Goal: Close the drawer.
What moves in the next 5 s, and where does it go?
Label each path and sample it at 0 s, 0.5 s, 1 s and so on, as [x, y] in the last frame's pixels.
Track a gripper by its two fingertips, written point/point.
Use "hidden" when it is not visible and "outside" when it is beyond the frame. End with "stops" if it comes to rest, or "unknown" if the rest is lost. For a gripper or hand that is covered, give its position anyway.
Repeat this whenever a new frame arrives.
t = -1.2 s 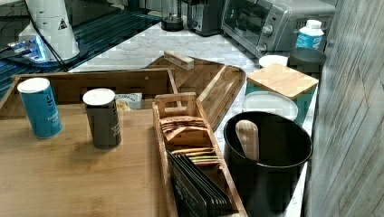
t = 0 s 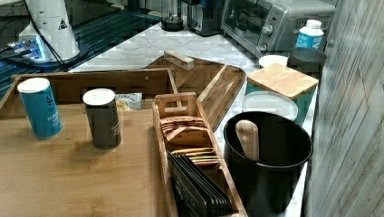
wooden drawer: [91, 103] [91, 103] [91, 103] [91, 103] [91, 103] [91, 104] [91, 104] [87, 120] [83, 137] hidden hidden
black robot gripper: outside outside [179, 45]/[180, 41] [150, 61]/[151, 58] [132, 70]/[133, 66] [116, 77]/[117, 73] [100, 83]/[101, 79] [100, 92]/[102, 88] [101, 101]/[102, 96] [103, 107]/[104, 103] [106, 112]/[106, 108]

